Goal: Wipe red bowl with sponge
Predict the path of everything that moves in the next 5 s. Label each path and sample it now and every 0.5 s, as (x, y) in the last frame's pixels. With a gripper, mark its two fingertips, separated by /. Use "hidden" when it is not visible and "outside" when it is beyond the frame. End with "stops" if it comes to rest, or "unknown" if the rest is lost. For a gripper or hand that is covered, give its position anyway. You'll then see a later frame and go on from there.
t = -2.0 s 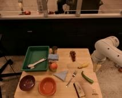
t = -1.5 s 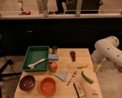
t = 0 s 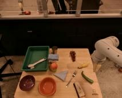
robot's right gripper: (94, 71)/(91, 57) (90, 70)/(88, 56) (83, 66)/(80, 52) (73, 63)/(70, 50) (73, 63)/(69, 49) (70, 63)/(68, 50) (64, 62)/(63, 49) (60, 61)/(60, 49) (57, 61)/(55, 49) (56, 61)/(55, 50) (56, 61)/(55, 50)

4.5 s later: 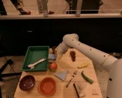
blue sponge: (53, 57) (53, 57) (53, 57) (53, 57) (53, 57) (54, 56) (53, 56) (52, 57) (51, 61) (50, 65) (49, 65)
robot's right gripper: (56, 61)/(55, 50) (56, 61)/(55, 50) (55, 62)/(55, 51) (56, 62)/(56, 52) (56, 60)/(56, 54) (57, 57)/(57, 57) (57, 55)/(57, 54) (57, 55)/(56, 55) (55, 62)/(55, 61) (54, 63)/(54, 62) (54, 63)/(54, 62)

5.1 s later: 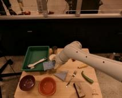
blue sponge: (49, 65) (49, 73) (49, 80) (48, 81) (47, 82) (46, 84) (45, 86) (45, 87) (48, 86) (48, 84) (47, 86)
robot's right gripper: (53, 64)/(53, 63) (52, 71)/(52, 70) (53, 77)/(52, 76) (52, 80)/(52, 79) (52, 80)/(52, 79) (49, 81)/(49, 80) (49, 83)/(49, 83) (49, 85)/(48, 84) (51, 84)/(51, 83) (51, 82)/(51, 81) (50, 83)/(49, 82)

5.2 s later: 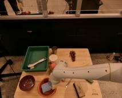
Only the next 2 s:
blue sponge: (47, 87) (48, 86) (47, 85) (45, 85) (47, 87)
robot's right gripper: (51, 84)/(50, 83) (54, 85)/(54, 84) (51, 82)/(51, 81) (48, 83)/(48, 82) (51, 84)/(51, 84)

